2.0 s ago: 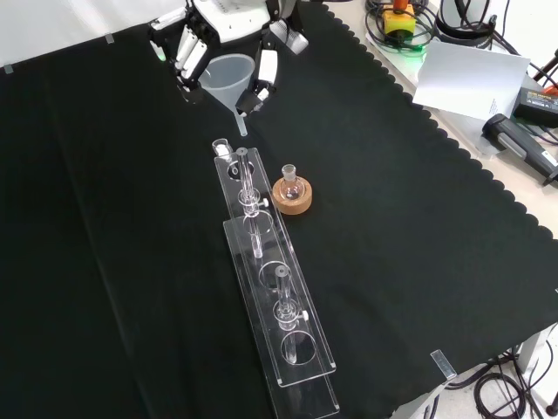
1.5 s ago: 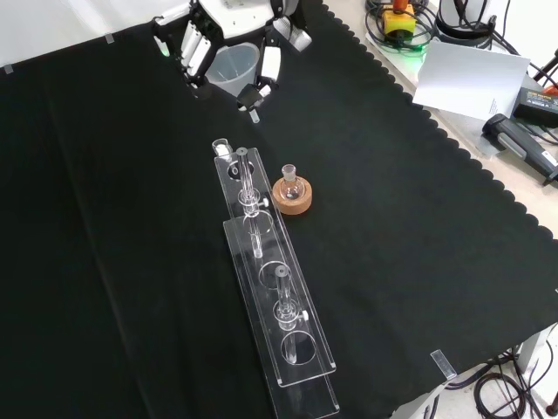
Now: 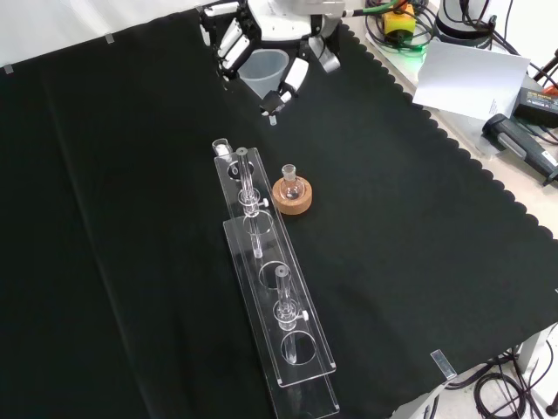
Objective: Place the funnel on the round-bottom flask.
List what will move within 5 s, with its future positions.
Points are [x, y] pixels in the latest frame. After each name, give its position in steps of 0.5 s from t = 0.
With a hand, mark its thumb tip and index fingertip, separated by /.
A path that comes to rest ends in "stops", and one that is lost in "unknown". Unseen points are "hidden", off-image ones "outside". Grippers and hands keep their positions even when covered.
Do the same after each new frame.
translucent plastic funnel: [264, 77] [268, 88] [272, 99] [275, 109] [275, 119] [269, 126] [264, 127] [260, 125] [256, 119] [270, 123] [276, 124]
white and black five-fingered robot hand: [263, 111]/[228, 86] [267, 122]/[233, 98] [271, 132]/[238, 110] [275, 142]/[242, 120] [273, 150]/[242, 129] [266, 156]/[236, 137] [260, 156]/[230, 137] [257, 153]/[227, 135] [253, 147]/[225, 130] [267, 153]/[237, 134] [273, 154]/[244, 136]

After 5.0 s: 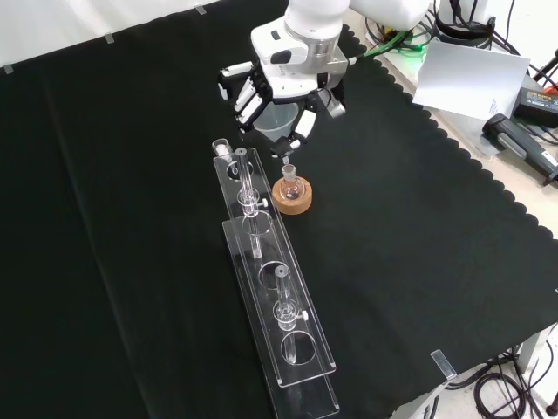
translucent plastic funnel: [276, 124] [278, 127] [279, 134] [279, 135] [276, 134] [280, 137] [281, 137] [274, 134] [275, 138] [279, 145] [281, 151]
clear acrylic rack with glassware: [276, 281] [276, 281] [276, 281] [276, 281] [276, 281] [277, 286] [280, 292] stops
white and black five-fingered robot hand: [273, 154]/[244, 136] [275, 156]/[246, 140] [276, 162]/[248, 147] [276, 163]/[248, 148] [272, 161]/[244, 145] [278, 165]/[250, 149] [278, 165]/[250, 149] [270, 160]/[242, 145] [272, 164]/[245, 149] [276, 170]/[250, 155] [279, 177]/[252, 160]

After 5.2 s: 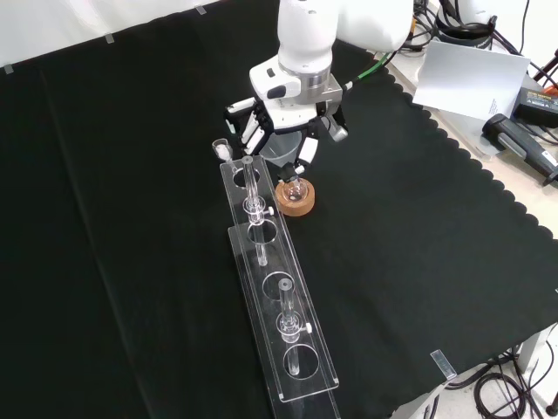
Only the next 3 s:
white and black five-fingered robot hand: [279, 179]/[253, 162] [278, 179]/[252, 163] [284, 180]/[246, 160] [287, 177]/[236, 153] [285, 168]/[228, 142] [283, 152]/[223, 125] [280, 136]/[218, 107]

